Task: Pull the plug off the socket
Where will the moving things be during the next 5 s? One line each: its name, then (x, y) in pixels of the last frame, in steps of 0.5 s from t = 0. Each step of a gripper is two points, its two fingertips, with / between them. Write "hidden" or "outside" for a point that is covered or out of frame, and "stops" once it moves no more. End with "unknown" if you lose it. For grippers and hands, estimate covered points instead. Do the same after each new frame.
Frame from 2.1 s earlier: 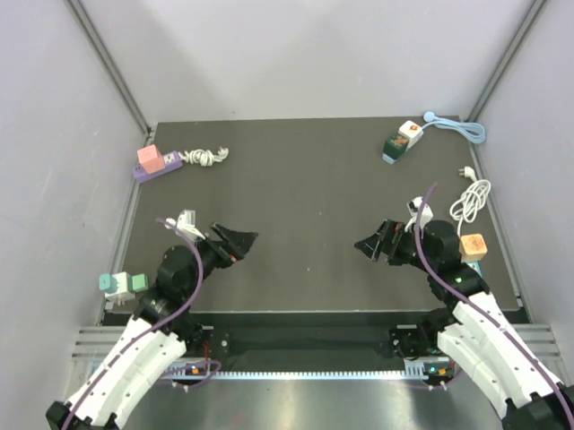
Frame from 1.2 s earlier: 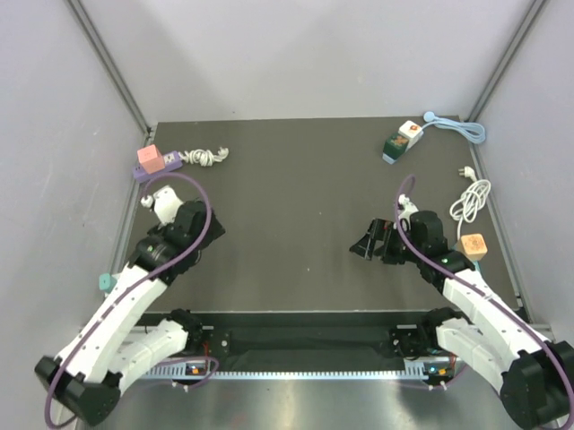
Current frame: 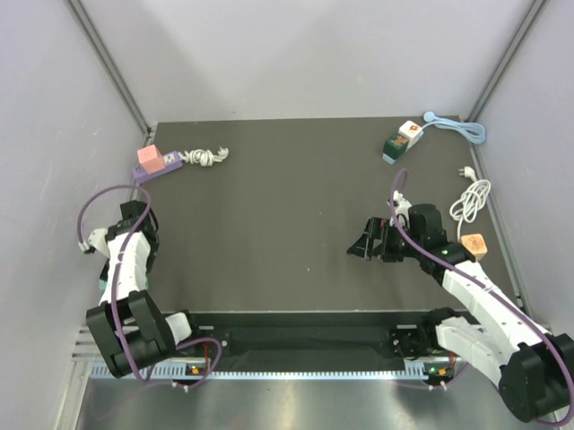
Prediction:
teal plug: (107, 282) (107, 282) (107, 282) hidden hidden hidden hidden (248, 242) hidden (247, 244) (247, 244)
robot's left gripper: (133, 291)/(144, 263) (136, 290)/(140, 262) (137, 296)/(139, 271) (136, 294)/(137, 277) (137, 291)/(139, 277) (193, 267)/(201, 255) (250, 268)/(262, 261) (253, 264)/(279, 256) (235, 247)/(263, 237) (226, 246)/(250, 229) (235, 255)/(255, 237)
robot's right gripper: (349, 250)/(371, 252) (348, 251)/(370, 252) (348, 251)/(370, 251) (349, 251)/(370, 252) (350, 252)/(371, 252) (347, 258)/(368, 261) (339, 262)/(359, 264) (333, 270)/(354, 272) (313, 273)/(334, 274) (299, 279)/(319, 277) (287, 280)/(308, 277)

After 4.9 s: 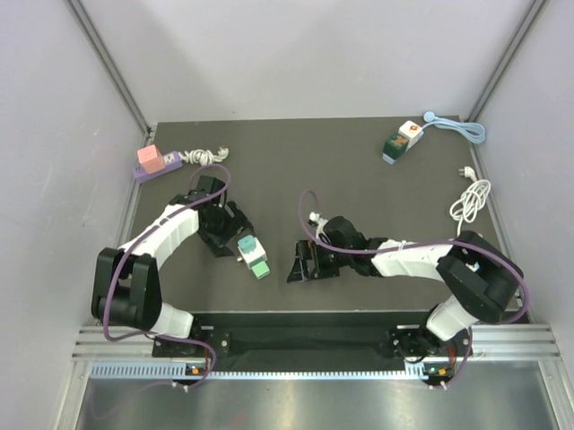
white cube socket: (252, 253) (252, 253) (252, 253) (252, 254) (251, 255) (249, 256) (252, 258) (257, 262) (259, 263) (259, 263) (251, 260)
teal plug: (247, 244) (247, 244) (246, 244) (246, 246) (245, 247) (243, 248) (245, 251) (250, 255) (252, 257) (250, 255) (242, 251)
green plug: (260, 270) (260, 270) (261, 270) (261, 270) (261, 270) (260, 271) (262, 273) (268, 277) (271, 278) (280, 287) (287, 280)
robot's left gripper: (233, 253)/(254, 235) (237, 250)/(255, 233) (237, 256)/(256, 239) (241, 259)/(257, 245) (241, 259)/(257, 245) (240, 260)/(256, 246) (239, 261)/(256, 247) (245, 265)/(261, 250) (246, 267)/(262, 252) (250, 270)/(266, 254) (239, 258)/(254, 243)
robot's right gripper: (288, 280)/(309, 277) (282, 280)/(303, 276) (269, 277)/(289, 273) (261, 276)/(277, 273) (258, 276)/(271, 275) (257, 273)/(262, 274) (259, 274)/(262, 276) (267, 278)/(269, 279) (270, 281)/(273, 282) (278, 283)/(280, 284) (290, 303)/(292, 303)

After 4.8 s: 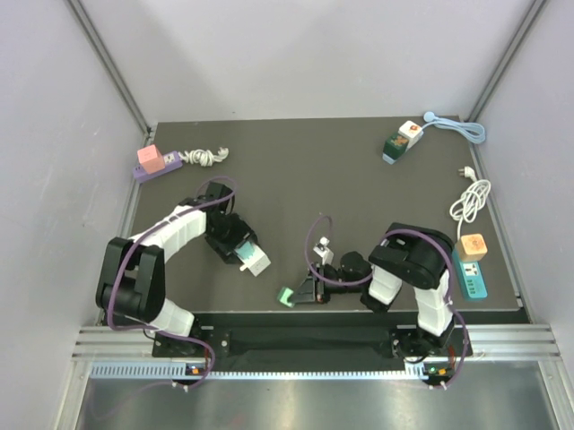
white cube socket: (255, 261) (247, 260) (242, 259) (247, 257) stops
green plug: (286, 297) (288, 260) (293, 229) (304, 225) (306, 225) (306, 225) (306, 225) (306, 225) (306, 225) hidden hidden
robot's left gripper: (242, 262)/(258, 247) (232, 255)/(248, 241) (229, 257)/(247, 245) (234, 256)/(251, 245) (229, 248)/(254, 233) (214, 235)/(240, 224) (230, 241)/(260, 238) (225, 245)/(252, 241) (230, 245)/(251, 242) stops
robot's right gripper: (287, 298)/(290, 299) (298, 284)/(300, 285) (293, 226)/(297, 226) (302, 228)/(308, 229) (305, 223)/(325, 222) (303, 253)/(322, 244) (298, 294)/(311, 277) (296, 288)/(309, 270) (278, 279)/(291, 266) (262, 271)/(276, 264) (257, 265)/(271, 260)

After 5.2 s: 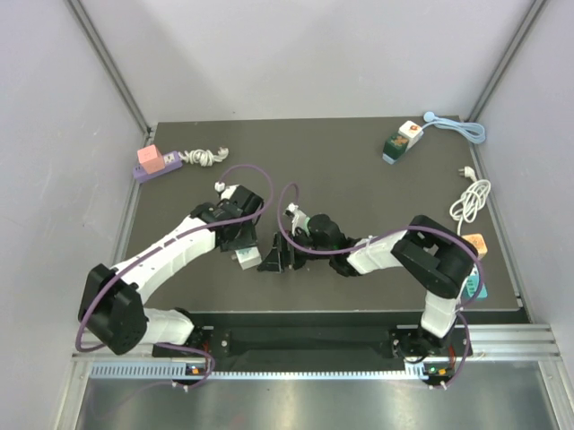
white cube socket: (248, 256) (251, 244) (254, 244) (255, 241) (259, 241) (262, 236) (263, 226) (285, 228) (327, 202) (355, 210) (347, 220)
teal plug: (242, 246) hidden hidden hidden hidden hidden (252, 219) (254, 212) (271, 221) (279, 228) (282, 232)
robot's left gripper: (234, 247)/(250, 244) (234, 239)/(250, 236) (237, 239)/(253, 236) (240, 237)/(255, 234) (242, 236)/(257, 234) (245, 232)/(259, 229) (241, 227)/(256, 224) (240, 216)/(254, 213) (266, 231)/(280, 228) (265, 236)/(279, 236) (275, 230)/(288, 231)
robot's right gripper: (257, 268)/(272, 264) (255, 266)/(270, 265) (255, 254)/(267, 254) (253, 248)/(264, 248) (255, 245)/(264, 246) (260, 238)/(269, 239) (256, 231)/(268, 230) (285, 235)/(297, 238) (332, 201)/(346, 204) (349, 220)/(364, 223) (341, 228)/(355, 229)

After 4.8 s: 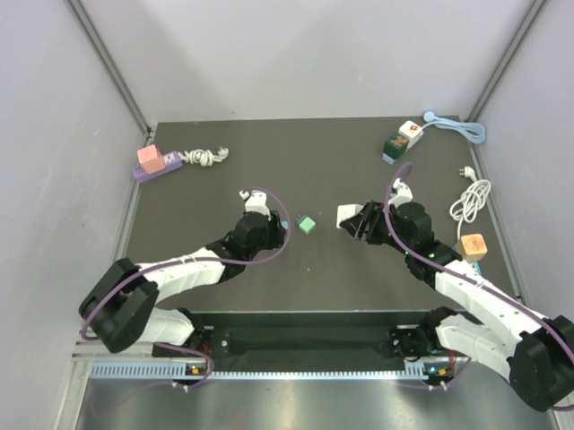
white cube socket: (350, 217) (342, 226) (283, 234) (240, 265) (234, 265) (236, 266) (238, 266) (218, 260) (190, 253) (146, 275) (143, 282)
teal plug: (282, 227) (284, 244) (284, 244) hidden hidden hidden (284, 244) stops
robot's left gripper: (270, 230)/(284, 230) (269, 231)/(297, 234) (227, 216)/(257, 211) (191, 235)/(219, 219) (206, 249)/(232, 232) (214, 254)/(239, 236) (225, 282)/(246, 261) (227, 276)/(243, 260) (189, 262)/(207, 245) (138, 287)/(149, 266) (139, 296)/(149, 275)
robot's right gripper: (344, 222)/(358, 224) (337, 231)/(350, 233) (287, 240)/(299, 238) (237, 273)/(247, 271) (235, 273)/(251, 268) (264, 238)/(282, 228) (298, 253)/(317, 244) (305, 255)/(325, 246) (307, 258)/(327, 248) (311, 265)/(332, 253) (314, 261)/(334, 249)

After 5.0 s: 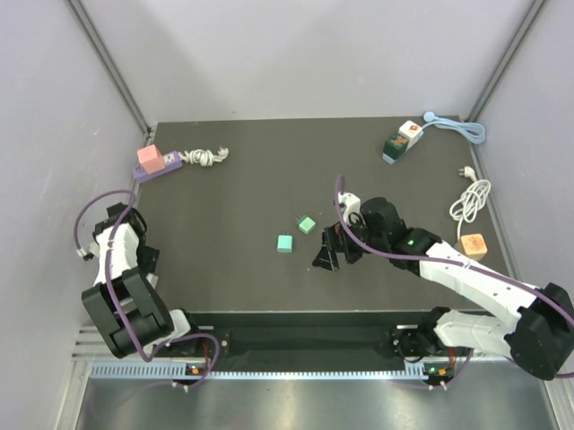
purple power strip with white cord: (169, 164) (169, 164) (169, 164) (170, 165) (172, 166) (181, 182) (191, 200) (198, 213) (197, 212) (192, 212) (189, 213)
pink cube plug: (151, 159) (151, 159) (151, 159) (151, 159) (152, 159) (161, 174) (172, 191) (180, 202) (179, 200) (175, 197) (172, 201)
robot's left gripper: (139, 298)/(150, 274) (141, 262)/(160, 236) (180, 189)/(195, 166) (194, 169)/(201, 147) (194, 168)/(197, 157) (212, 207)/(219, 197) (197, 234)/(220, 214) (177, 225)/(191, 198) (178, 221)/(189, 194) (175, 215)/(185, 188) (171, 212)/(182, 186)
robot's right gripper: (314, 262)/(334, 249) (314, 261)/(334, 249) (321, 255)/(343, 245) (323, 241)/(346, 236) (326, 226)/(353, 226) (316, 224)/(343, 224) (288, 234)/(311, 230) (243, 221)/(264, 209) (223, 231)/(240, 215) (215, 235)/(230, 220) (217, 233)/(230, 220)

